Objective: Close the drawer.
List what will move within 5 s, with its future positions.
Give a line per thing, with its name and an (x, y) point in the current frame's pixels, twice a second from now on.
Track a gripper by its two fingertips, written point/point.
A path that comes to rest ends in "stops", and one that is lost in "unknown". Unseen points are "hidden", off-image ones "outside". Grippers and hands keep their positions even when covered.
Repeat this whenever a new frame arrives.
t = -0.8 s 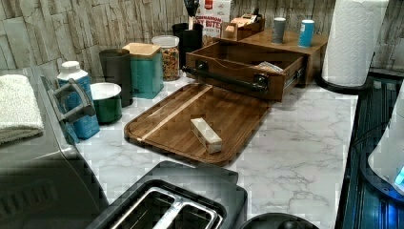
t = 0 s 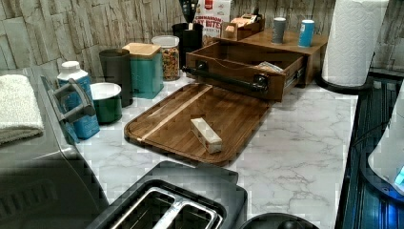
wooden drawer with black handle: (245, 68) (245, 68) (245, 68) (245, 68) (245, 68) (245, 68) (245, 68) (249, 66) (256, 61) (265, 56) (267, 55)
black robot gripper: (191, 23)/(189, 22) (192, 39)/(190, 38) (194, 58)/(191, 56) (199, 76)/(196, 75) (205, 87)/(202, 86) (208, 95)/(204, 94) (211, 94)/(208, 92) (218, 88)/(215, 87) (229, 78)/(225, 77) (241, 72)/(237, 70) (244, 70)/(241, 69)

